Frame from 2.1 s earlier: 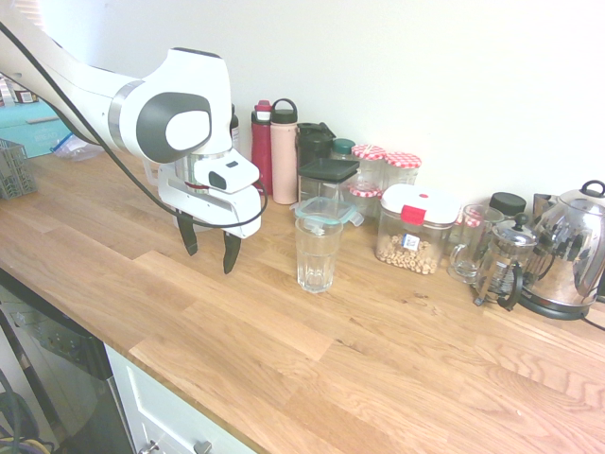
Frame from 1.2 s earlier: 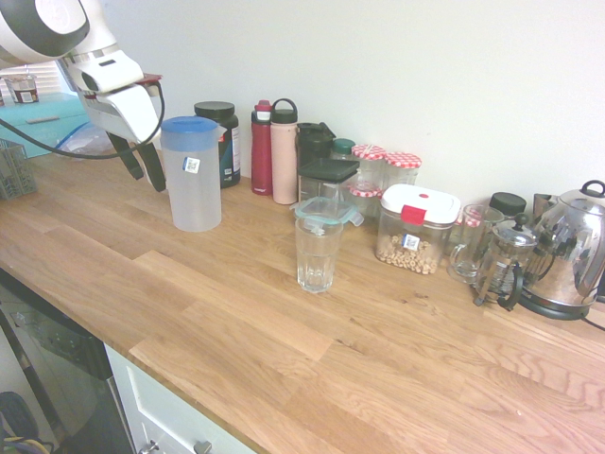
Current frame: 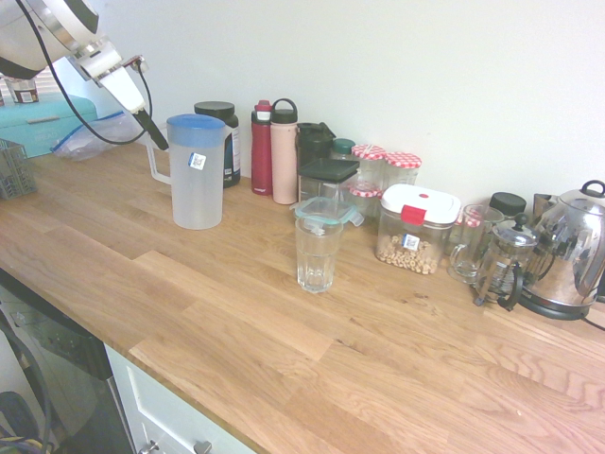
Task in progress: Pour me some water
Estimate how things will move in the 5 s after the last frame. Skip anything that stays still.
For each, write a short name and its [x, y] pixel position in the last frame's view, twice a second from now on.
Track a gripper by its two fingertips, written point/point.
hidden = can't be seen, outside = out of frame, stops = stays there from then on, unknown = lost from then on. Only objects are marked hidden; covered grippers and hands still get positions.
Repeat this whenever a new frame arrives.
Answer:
translucent pitcher with blue lid: [194, 171] [191, 173] [190, 173] [188, 168] [185, 156] [175, 152] [187, 171] [233, 183] [308, 214] [350, 241] [367, 249]
gripper: [163, 139]/[155, 133] [153, 146]/[147, 138] [155, 149]/[153, 143] [153, 147]/[152, 145] [159, 144]/[159, 143] [131, 120]/[130, 119] [167, 129]/[163, 129] [225, 130]/[219, 130] [317, 150]/[310, 151] [367, 177]/[361, 178] [372, 188]/[367, 189]

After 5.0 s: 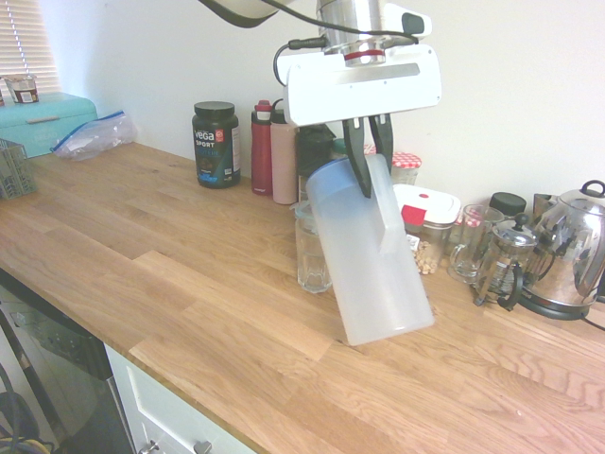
translucent pitcher with blue lid: [367, 249] [381, 248] [380, 241] [375, 232] [358, 188] [270, 132] [181, 124] [204, 142] [185, 165] [182, 171] [179, 177]
gripper: [372, 188]/[367, 189] [388, 177]/[383, 179] [384, 176]/[380, 178] [378, 172]/[374, 173] [376, 130]/[370, 131] [264, 76]/[258, 76] [161, 93]/[158, 92] [173, 120]/[172, 120] [156, 144]/[155, 143] [152, 155]/[150, 155] [148, 159]/[146, 158]

